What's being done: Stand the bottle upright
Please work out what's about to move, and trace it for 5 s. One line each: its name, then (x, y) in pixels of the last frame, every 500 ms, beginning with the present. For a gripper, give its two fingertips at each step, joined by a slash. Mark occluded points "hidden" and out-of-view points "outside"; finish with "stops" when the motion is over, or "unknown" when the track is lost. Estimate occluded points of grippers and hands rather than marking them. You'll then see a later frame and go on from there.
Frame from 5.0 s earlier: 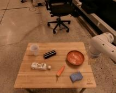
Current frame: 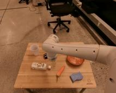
robot's right gripper: (53, 69)/(50, 59) (51, 70)/(48, 60) (51, 71)/(48, 61) (51, 71)/(48, 61) (51, 69)/(49, 63) (51, 69)/(49, 64) (51, 71)/(48, 63) (50, 70)/(47, 63) (50, 67)/(48, 64) (51, 70)/(47, 62) (50, 71)/(47, 63)

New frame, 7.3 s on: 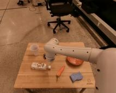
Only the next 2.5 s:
robot's right gripper: (49, 67)/(47, 64) (49, 69)/(46, 63) (50, 71)/(45, 61) (50, 71)/(46, 60) (50, 72)/(46, 62) (50, 73)/(47, 63)

